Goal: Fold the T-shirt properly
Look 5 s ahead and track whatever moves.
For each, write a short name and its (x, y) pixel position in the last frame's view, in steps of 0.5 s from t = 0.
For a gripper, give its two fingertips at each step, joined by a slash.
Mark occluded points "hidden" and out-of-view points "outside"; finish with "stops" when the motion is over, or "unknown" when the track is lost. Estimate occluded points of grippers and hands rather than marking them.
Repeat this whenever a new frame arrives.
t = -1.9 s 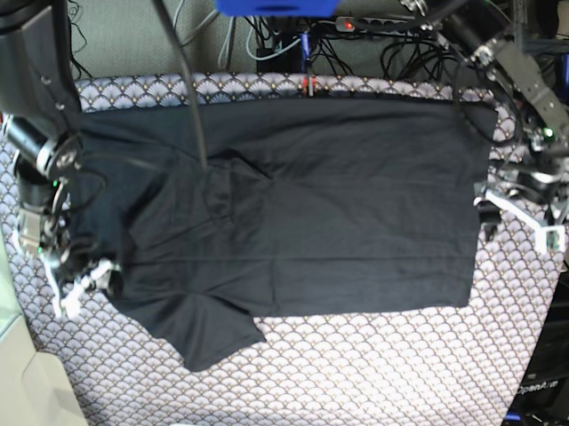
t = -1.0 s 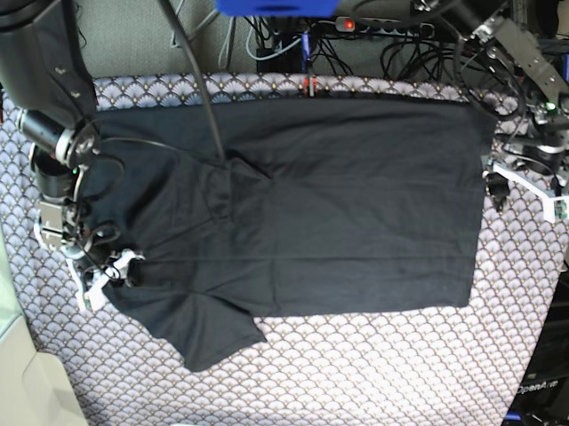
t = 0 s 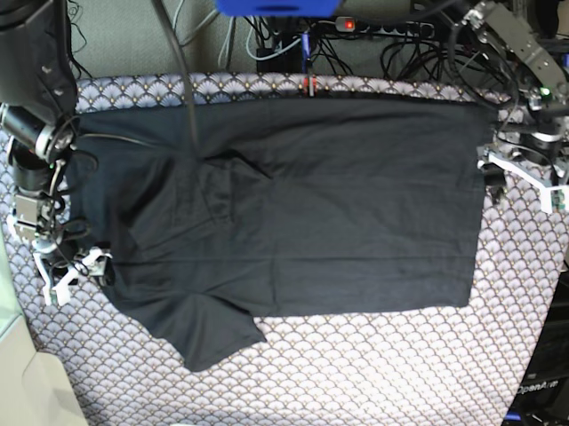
dark gray T-shirt: (272, 213) (272, 213) (272, 213) (272, 213) (272, 213) (272, 213) (272, 213) (271, 213) (268, 208) (265, 204) (263, 191)
robot's left gripper: (547, 196)/(495, 201) (539, 187)/(488, 192) (539, 202)/(488, 209) (485, 257)/(440, 270) (487, 287)/(444, 299) (471, 284)/(429, 291) (465, 282)/(434, 288) (454, 283)/(453, 284) (457, 278)/(456, 278) (459, 285)/(457, 285) (476, 260)/(474, 260)
robot's right gripper: (112, 283)/(81, 283) (122, 279)/(94, 279) (108, 278)/(106, 278) (108, 279)/(107, 279) (112, 279)/(110, 279) (111, 273)/(110, 273) (111, 272)/(110, 272) (111, 271)/(110, 271) (100, 263)/(98, 263) (96, 261)/(95, 262) (84, 250)/(82, 251)

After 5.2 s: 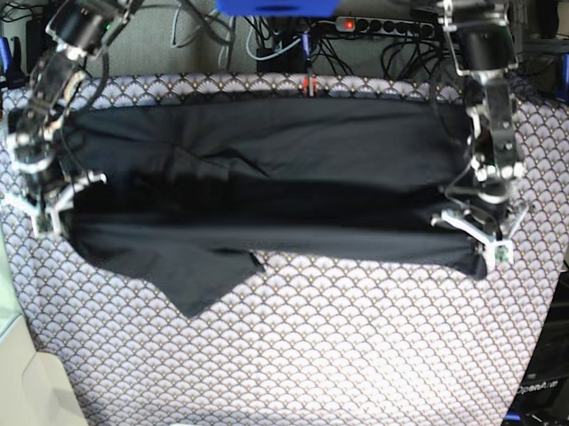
dark gray T-shirt: (261, 185) (258, 173) (255, 161) (254, 155) (254, 150) (254, 145) stops
robot's left gripper: (476, 251)/(474, 251) (469, 206)/(467, 206) (477, 179)/(475, 179) (470, 149)/(468, 149) (469, 153)/(467, 152) (483, 148)/(481, 148) (482, 142)/(477, 142) (502, 143)/(469, 141) (515, 139)/(483, 140) (519, 143)/(488, 144) (516, 150)/(483, 152)
robot's right gripper: (68, 234)/(66, 235) (58, 186)/(56, 186) (75, 152)/(74, 152) (68, 144)/(67, 144) (67, 130)/(66, 130) (63, 116)/(61, 116) (69, 113)/(67, 114) (71, 114)/(50, 113) (59, 110)/(26, 107) (33, 126)/(1, 121) (71, 191)/(34, 193)

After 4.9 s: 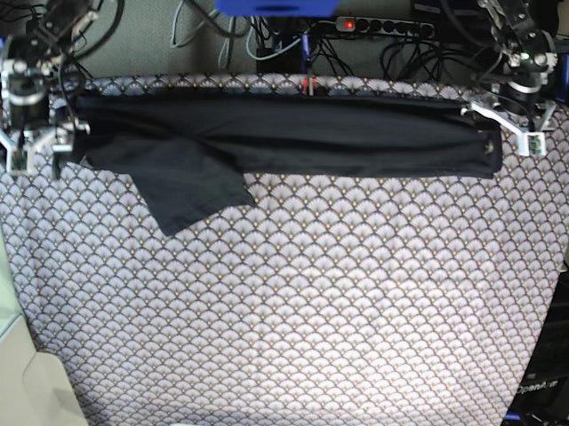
dark gray T-shirt: (253, 144) (253, 144) (253, 144) (253, 144) (253, 144) (254, 144) (258, 143) (264, 140) (269, 138) stops
robot's left gripper: (516, 150)/(484, 151) (512, 153)/(478, 155) (514, 141)/(480, 142) (527, 135)/(494, 138) (526, 138)/(493, 141) (526, 139)/(493, 141) (525, 139)/(492, 142) (526, 143)/(492, 146) (531, 147)/(498, 150) (529, 151)/(497, 154) (526, 153)/(493, 155)
robot's right gripper: (58, 177)/(22, 177) (135, 212)/(100, 227) (172, 213)/(142, 229) (180, 212)/(149, 226) (179, 204)/(155, 214) (167, 209)/(166, 209) (144, 221)/(143, 222) (135, 185)/(133, 186) (130, 156)/(129, 157) (117, 138)/(115, 139) (111, 130)/(109, 131)

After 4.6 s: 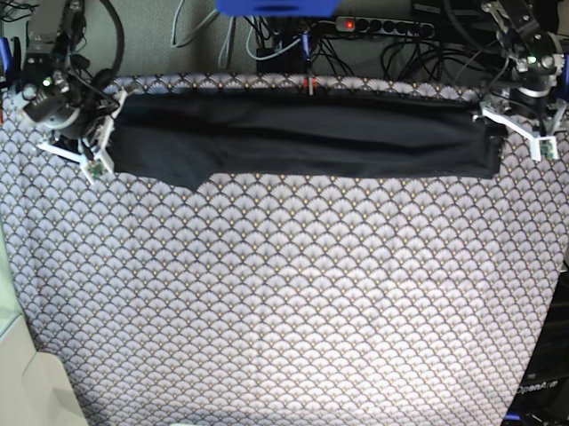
robot's left gripper: (528, 151)/(495, 153) (526, 153)/(493, 155) (526, 153)/(493, 155) (526, 153)/(493, 155) (527, 154)/(494, 156) (527, 158)/(494, 161) (527, 163)/(494, 166) (517, 150)/(485, 154) (493, 147)/(462, 150) (486, 147)/(455, 151) (468, 151)/(463, 151)
robot's right gripper: (112, 140)/(110, 141) (111, 129)/(110, 130) (115, 122)/(104, 128) (108, 122)/(95, 128) (110, 122)/(97, 127) (98, 143)/(84, 149) (94, 143)/(80, 150) (109, 132)/(96, 138) stops

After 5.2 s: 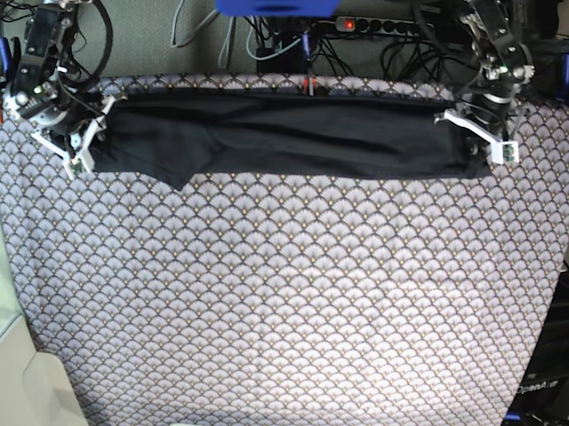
dark gray T-shirt: (269, 137) (267, 142) (240, 138) (227, 139) (222, 139) (219, 139) stops
robot's left gripper: (471, 150)/(466, 151) (444, 186)/(439, 185) (366, 153)/(361, 150) (293, 162)/(288, 158) (252, 161)/(247, 157) (257, 166)/(235, 147) (265, 182)/(231, 151) (336, 170)/(301, 149) (334, 168)/(299, 147) (339, 167)/(304, 146) (339, 167)/(304, 146)
robot's right gripper: (109, 132)/(96, 138) (109, 133)/(96, 138) (110, 133)/(97, 138) (110, 132)/(97, 137) (112, 132)/(99, 138) (115, 133)/(102, 138) (112, 134)/(99, 140) (99, 141)/(86, 148) (51, 146)/(38, 150) (55, 138)/(42, 139) (54, 137)/(41, 139)

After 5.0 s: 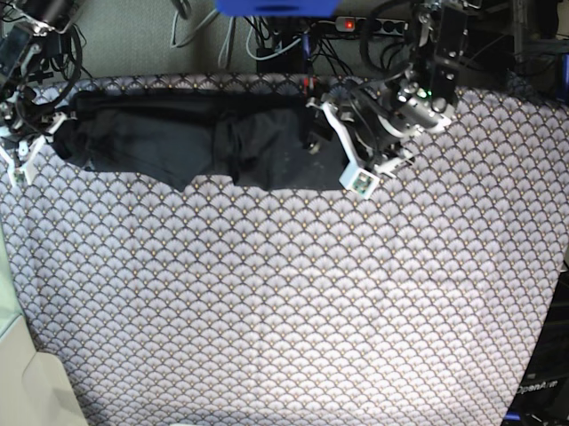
robot's right gripper: (54, 137)/(41, 139) (36, 147)/(23, 148) (29, 141)/(17, 142) (52, 142)/(29, 142) (62, 141)/(41, 139) (67, 140)/(47, 137) (69, 142)/(54, 141) (74, 146)/(71, 146) (82, 153)/(79, 154) (75, 160)/(71, 161) (75, 156)/(72, 157)

